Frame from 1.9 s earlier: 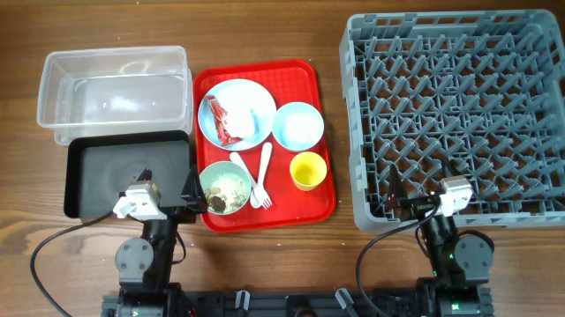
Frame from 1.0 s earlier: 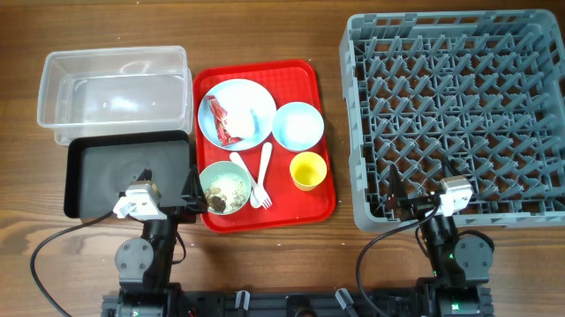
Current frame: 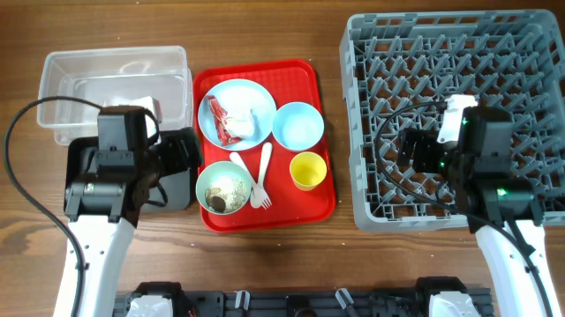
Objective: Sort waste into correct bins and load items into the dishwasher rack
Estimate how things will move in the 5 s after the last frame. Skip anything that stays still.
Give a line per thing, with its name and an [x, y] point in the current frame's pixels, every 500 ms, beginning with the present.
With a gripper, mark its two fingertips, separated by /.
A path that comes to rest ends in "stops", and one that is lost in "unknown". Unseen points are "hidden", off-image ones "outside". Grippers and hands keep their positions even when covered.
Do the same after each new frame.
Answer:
crumpled white napkin: [240, 122] hidden hidden [129, 104] [131, 104] [133, 106] stops
red snack wrapper: [222, 122] [224, 122] [227, 121] [226, 119] [201, 88] [180, 76] [165, 93] [156, 103] stops
pale green bowl: [224, 188] [224, 188] [224, 188] [224, 188] [224, 188] [224, 188] [224, 188] [217, 181] [183, 166] [156, 154] [184, 136]
rice and food scraps: [225, 194] [225, 194] [225, 194] [225, 194] [225, 194] [225, 194] [225, 194] [217, 189] [175, 180] [148, 184] [151, 182]
robot's left gripper: [152, 151]/[197, 140] [226, 116]/[252, 115] [178, 81]/[184, 79] [206, 114]/[239, 109] [231, 122]/[231, 122] [123, 90]/[141, 77] [245, 169]/[265, 170] [250, 186]/[251, 186] [192, 146]/[192, 146] [150, 139]/[150, 139] [141, 127]/[141, 127]

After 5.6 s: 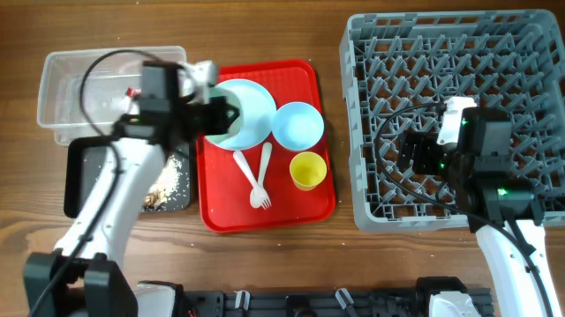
pale green bowl: [218, 114] [226, 114] [235, 114] stops
yellow cup: [308, 171] [307, 170] [306, 170] [318, 150] [329, 131] [371, 124] [429, 137] [437, 147] stops
light blue bowl: [298, 127] [298, 127] [298, 127] [298, 127] [298, 127] [298, 127] [298, 127] [298, 127] [298, 127] [328, 105] [385, 63]
robot's left gripper: [236, 113]/[236, 113] [253, 119]/[271, 119] [292, 168]/[294, 169] [305, 102]/[305, 102] [327, 127]/[327, 127] [287, 131]/[307, 124] [215, 132]/[249, 123] [211, 142]/[246, 132] [180, 169]/[221, 152] stops
robot's right gripper: [400, 138]/[448, 140] [400, 138]/[448, 141] [400, 140]/[447, 142] [342, 151]/[363, 131] [343, 143]/[343, 118] [347, 123]/[361, 114] [448, 144]/[476, 155] [421, 127]/[457, 144] [302, 114]/[333, 108] [321, 132]/[322, 132] [403, 22]/[404, 22]

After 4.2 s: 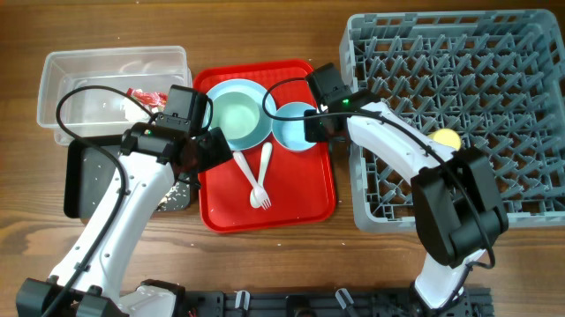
pale green bowl: [237, 114] [237, 114] [237, 114] [237, 114] [237, 114] [237, 114] [235, 115] [234, 116] [263, 84] hidden hidden
light blue bowl: [298, 127] [354, 85] [411, 43] [430, 25] [405, 33] [383, 50] [372, 64] stops
robot's left gripper: [180, 170]/[221, 151] [180, 170]/[221, 151] [180, 167]/[222, 149] [181, 166]/[222, 148] [180, 166]/[222, 148] [180, 167]/[222, 148] [163, 175]/[204, 153] [135, 186]/[169, 154] stops
robot's right gripper: [312, 129]/[327, 129] [326, 124]/[326, 124] outside [429, 36]/[430, 36] [416, 32]/[416, 32] [391, 60]/[391, 60] [301, 106]/[325, 95] [247, 113]/[266, 107] [264, 117]/[264, 117] [460, 3]/[461, 3] [471, 38]/[472, 38]

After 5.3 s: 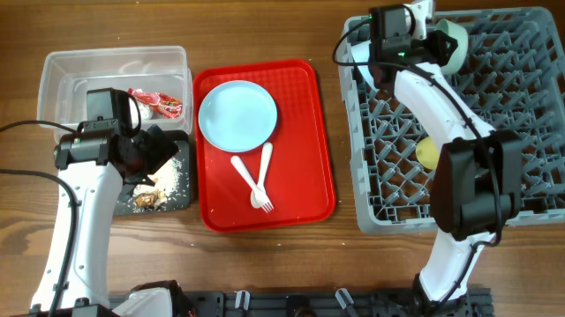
pale green bowl: [450, 47] [419, 49] [410, 51] stops
white plastic fork: [252, 184] [252, 184] [252, 184] [252, 184] [268, 173] [373, 131] [372, 137] stops
white plastic spoon: [261, 175] [261, 175] [261, 175] [261, 175] [276, 176] [277, 176] [277, 176] [280, 176] [321, 163] [375, 140] [367, 148]
robot's left gripper: [135, 183]/[169, 150] [135, 182]/[169, 150] [132, 183]/[167, 151] [107, 204]/[137, 166] stops
robot's right gripper: [447, 46]/[456, 43] [405, 52]/[430, 46] [276, 149]/[301, 140] [234, 187]/[253, 169] [269, 178]/[271, 176] [379, 135]/[382, 135] [358, 117]/[376, 116] [268, 178]/[285, 175] [310, 163]/[312, 163] [374, 141]/[387, 140] [287, 77]/[306, 74]

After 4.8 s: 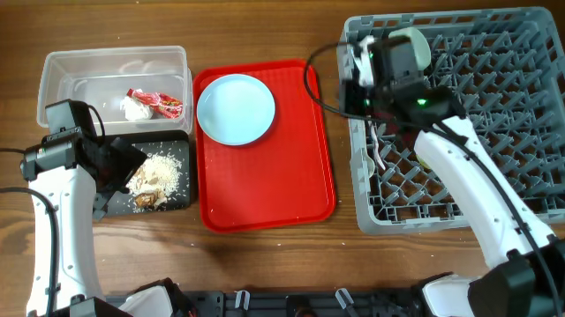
light blue plate: [236, 109] [249, 121] [312, 113] [411, 102] stops
robot's left gripper: [107, 203]/[137, 165] [109, 201]/[138, 162] [108, 201]/[138, 162] [112, 195]/[141, 158] [127, 182]/[160, 150] [189, 172]/[232, 164] [167, 189]/[212, 184] stops
robot's right gripper: [336, 92]/[355, 91] [263, 120]/[285, 117] [338, 93]/[339, 93] [465, 97]/[465, 97] [392, 92]/[436, 87] [384, 137]/[429, 136] [391, 177]/[440, 170] [392, 172]/[441, 166] [400, 160]/[456, 147] [392, 165]/[441, 158] [392, 165]/[441, 158]

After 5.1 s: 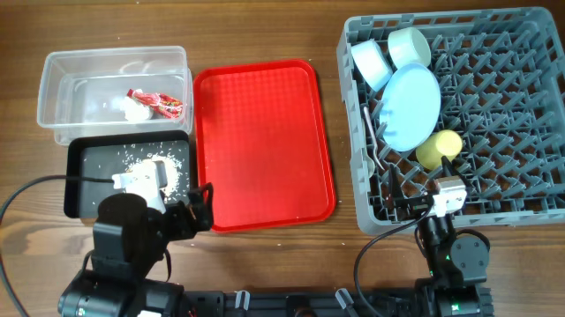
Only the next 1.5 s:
robot's left gripper: [165, 191]/[211, 185] [142, 166]/[185, 162] [151, 167]/[196, 168] [151, 167]/[196, 168]

